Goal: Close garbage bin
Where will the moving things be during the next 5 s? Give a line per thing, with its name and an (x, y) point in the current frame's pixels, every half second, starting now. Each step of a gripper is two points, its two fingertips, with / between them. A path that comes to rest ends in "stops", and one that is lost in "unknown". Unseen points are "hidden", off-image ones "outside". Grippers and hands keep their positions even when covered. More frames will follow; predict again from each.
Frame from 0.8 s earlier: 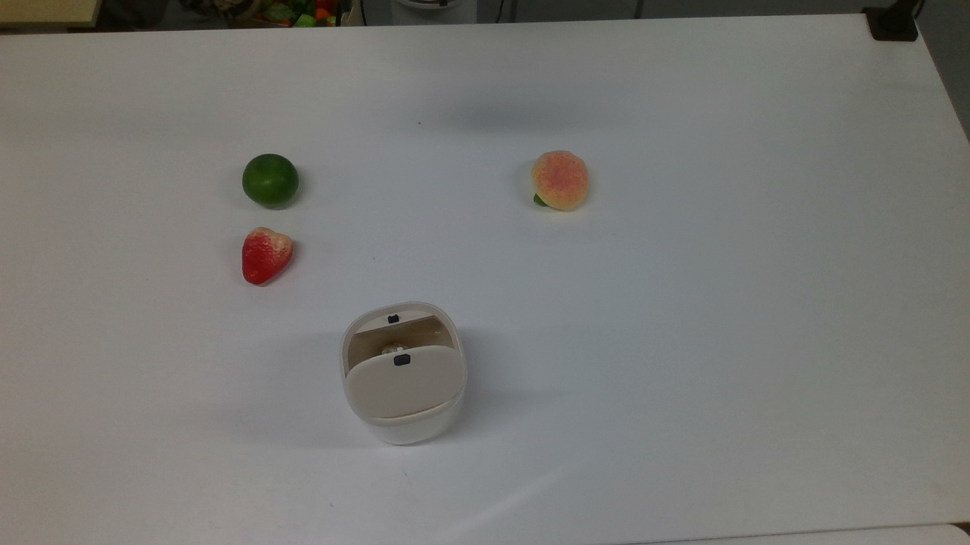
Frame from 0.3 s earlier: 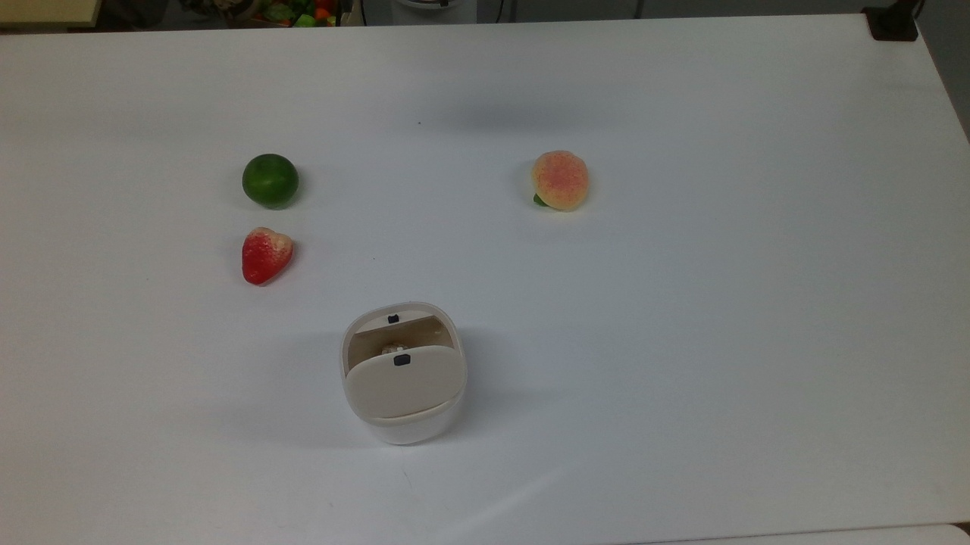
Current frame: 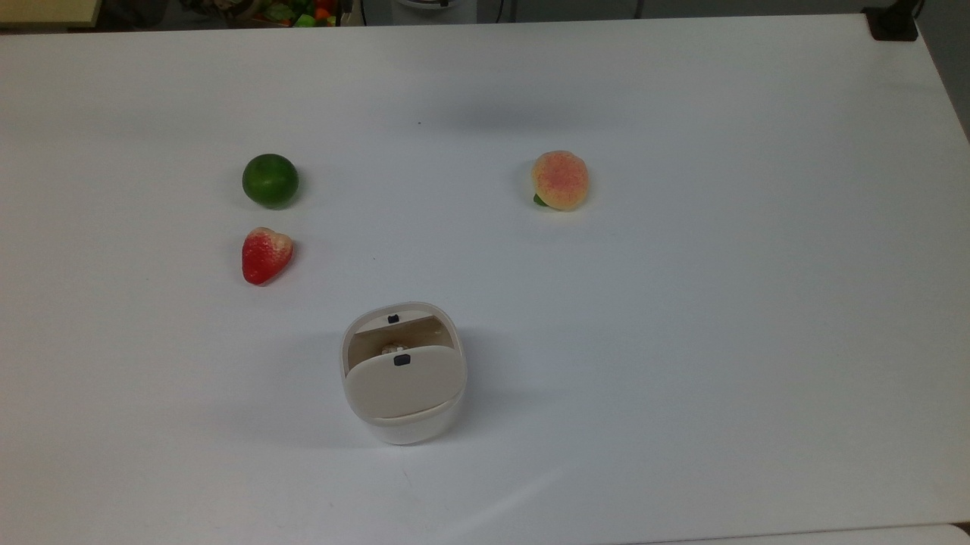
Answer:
gripper: (351, 10)/(438, 4) (367, 22)/(424, 15) (389, 24)/(404, 22) (408, 27)/(409, 27) (402, 65)/(402, 64) (381, 140)/(382, 140) (361, 222)/(362, 222) (356, 300)/(357, 300) (385, 359)/(386, 359) (392, 372)/(393, 372) (394, 367)/(395, 367)

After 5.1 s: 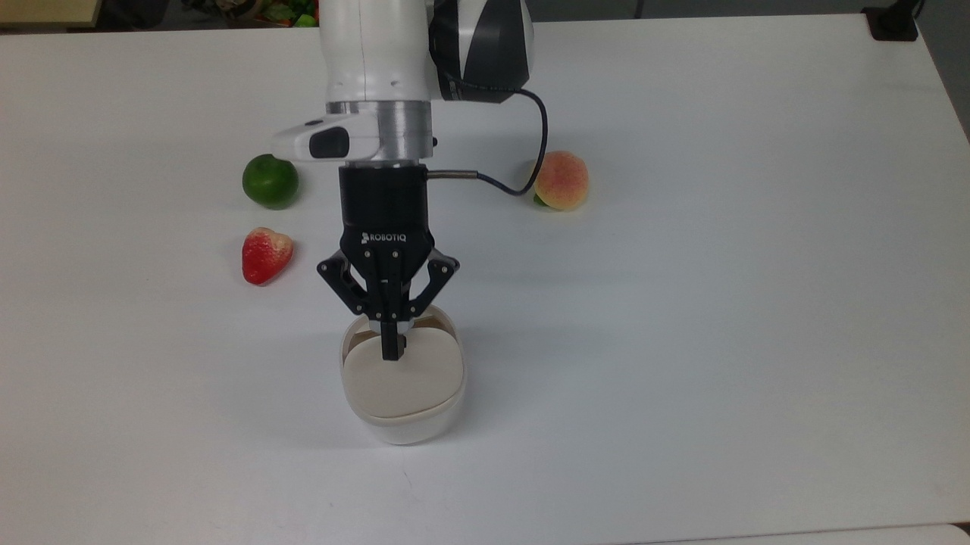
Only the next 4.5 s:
gripper: (393, 361)/(394, 361) (398, 344)/(399, 344) (397, 337)/(397, 337) (398, 336)/(399, 336) (397, 336)/(398, 336) (388, 313)/(389, 314) (385, 243)/(399, 244) (356, 93)/(432, 95) outside (316, 3)/(400, 1)

